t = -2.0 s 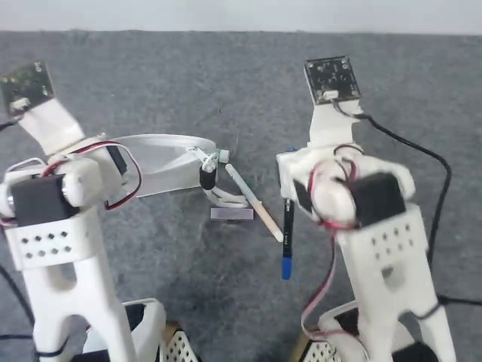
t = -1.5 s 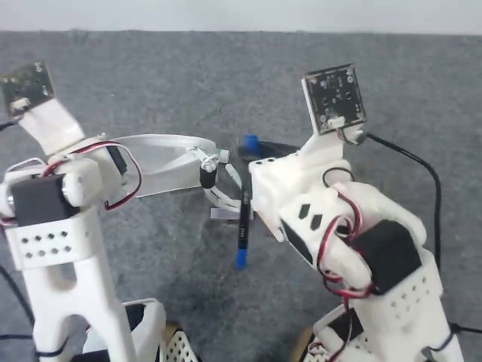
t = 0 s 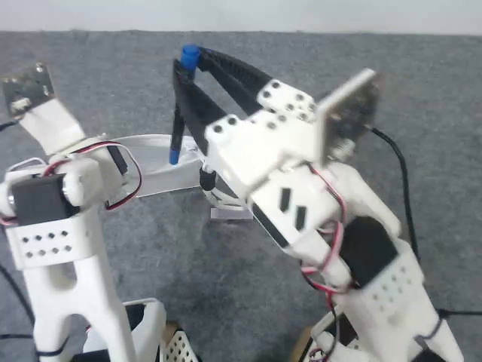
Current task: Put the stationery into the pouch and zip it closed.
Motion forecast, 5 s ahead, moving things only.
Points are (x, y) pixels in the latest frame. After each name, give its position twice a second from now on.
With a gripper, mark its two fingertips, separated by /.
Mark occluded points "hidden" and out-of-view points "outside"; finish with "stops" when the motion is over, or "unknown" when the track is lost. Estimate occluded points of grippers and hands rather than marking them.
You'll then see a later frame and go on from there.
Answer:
translucent zipper pouch: (153, 166) (153, 167) (153, 165) (153, 163) (153, 166) (153, 167) (153, 167) (153, 166) (140, 159) (132, 154) (132, 154)
black marker with blue caps: (181, 108) (171, 111) (169, 132) (168, 147) (164, 163) (157, 172) (152, 176) hidden hidden hidden hidden
left gripper: (104, 178)/(108, 173) (104, 178)/(108, 173) (104, 178)/(108, 173) (104, 178)/(108, 173) (104, 178)/(108, 173) (104, 178)/(108, 173) (104, 178)/(108, 173) (104, 178)/(108, 173) (89, 176)/(93, 172) (78, 176)/(83, 172) (78, 176)/(83, 172)
right gripper: (176, 61)/(197, 50) (159, 63)/(178, 53) (161, 89)/(179, 82) (166, 111)/(182, 105) (163, 141)/(181, 132) (163, 159)/(179, 146) (164, 168)/(185, 146) (182, 152)/(214, 122) (214, 154)/(249, 126) (228, 170)/(258, 150) (231, 181)/(257, 163)

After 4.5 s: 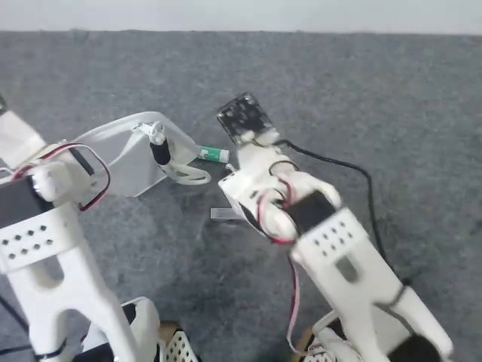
pastel blue and peach pen: (255, 203) (255, 203) (255, 203) (255, 203) (255, 203) (252, 206) (255, 211) (258, 211) (251, 206) (243, 201) (236, 195)
right gripper: (228, 170)/(258, 150) (231, 181)/(257, 163) (232, 187)/(256, 171) (233, 191)/(254, 176) (235, 190)/(253, 178) (236, 190)/(244, 183) (236, 193)/(245, 186) (236, 189)/(246, 183) (228, 184)/(238, 176) (220, 178)/(230, 170) (212, 173)/(223, 164)

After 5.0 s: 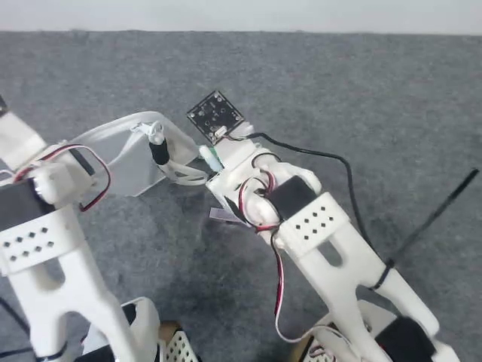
translucent zipper pouch: (132, 154) (132, 154) (132, 154) (132, 154) (138, 156) (148, 158) (156, 161) (157, 161) (157, 161) (156, 160) (146, 160)
pastel blue and peach pen: (236, 195) (223, 184) (211, 171) (202, 150) (200, 135) (195, 130) (186, 132) (171, 133) (158, 137) (159, 143) hidden
left gripper: (78, 176)/(83, 172) (78, 176)/(83, 172) (78, 176)/(83, 172) (78, 176)/(83, 172) (86, 176)/(91, 171) (97, 175)/(102, 170) (108, 174)/(112, 170) (110, 174)/(114, 170) (110, 174)/(115, 170) (109, 174)/(113, 170) (99, 174)/(104, 169)
right gripper: (212, 173)/(223, 164) (199, 164)/(212, 155) (186, 153)/(201, 144) (177, 130)/(193, 121) (176, 116)/(195, 106) (175, 115)/(196, 105) (168, 118)/(192, 108) (155, 120)/(175, 111) (143, 124)/(160, 116) (148, 134)/(164, 126) (155, 138)/(172, 125)

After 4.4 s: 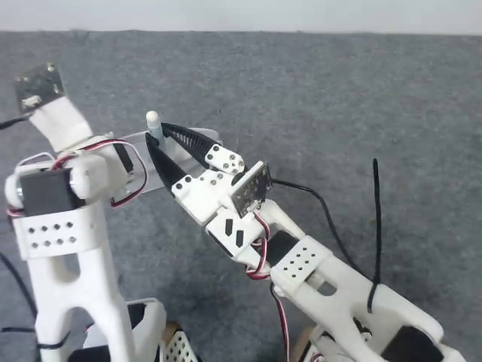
translucent zipper pouch: (157, 161) (148, 160) (139, 159) (117, 160) (99, 160) (93, 160) stops
left gripper: (111, 174)/(115, 170) (101, 174)/(106, 169) (91, 174)/(96, 169) (73, 175)/(78, 171) (59, 177)/(63, 173) (54, 178)/(59, 173) stops
right gripper: (147, 134)/(162, 126) (153, 137)/(170, 125) (160, 141)/(178, 124) (178, 140)/(197, 122) (199, 148)/(219, 133) (207, 157)/(230, 143) (207, 161)/(229, 146) (207, 163)/(226, 148) (208, 163)/(226, 148) (209, 164)/(223, 150) (213, 169)/(223, 158)

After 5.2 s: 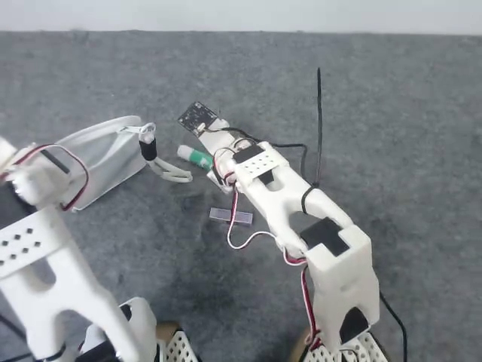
translucent zipper pouch: (93, 160) (89, 160) (85, 161) (85, 161) (85, 161) (85, 161) (85, 161) (85, 161) (98, 157) (126, 153) (139, 151)
green and white glue stick: (203, 160) (214, 171) (224, 183) (224, 183) hidden hidden (226, 191) (233, 187) (236, 173) (244, 161) (243, 130)
left gripper: (54, 179)/(59, 175) (50, 180)/(55, 176) (47, 181)/(51, 176) (47, 181)/(51, 176) (47, 181)/(51, 176) (47, 181)/(51, 176) (47, 181)/(51, 176) (47, 181)/(52, 176) (59, 176)/(64, 172) (85, 172)/(89, 167) (96, 171)/(101, 167)
right gripper: (215, 173)/(225, 161) (223, 180)/(233, 167) (230, 188)/(241, 174) (211, 189)/(229, 171) (206, 192)/(222, 174) (207, 190)/(220, 177) (211, 186)/(221, 176) (217, 180)/(228, 171) (219, 163)/(232, 153) (225, 152)/(241, 141) (218, 116)/(244, 106)

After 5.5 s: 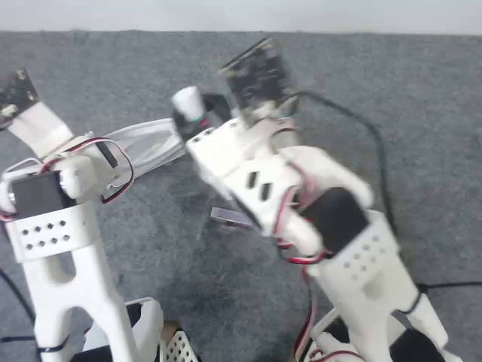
translucent zipper pouch: (139, 151) (139, 152) (139, 152) (139, 152) (138, 149) (138, 149) (139, 154) (136, 158) (130, 160) (120, 157) (109, 154)
green and white glue stick: (199, 121) (175, 123) (169, 118) (162, 113) (155, 117) (150, 128) (147, 141) (142, 156) (132, 165) (116, 166) (99, 167)
left gripper: (96, 171)/(101, 167) (96, 171)/(101, 167) (96, 171)/(101, 167) (96, 171)/(101, 167) (97, 171)/(101, 167) (97, 172)/(102, 167) (97, 173)/(101, 168) (94, 173)/(99, 168) (90, 173)/(94, 168) (83, 174)/(87, 169) (76, 174)/(81, 170)
right gripper: (175, 113)/(202, 98) (152, 115)/(175, 100) (146, 108)/(170, 94) (141, 101)/(165, 88) (135, 105)/(158, 92) (132, 117)/(154, 105) (133, 129)/(158, 116) (139, 140)/(168, 120) (151, 152)/(183, 127) (172, 166)/(204, 141) (193, 179)/(224, 154)

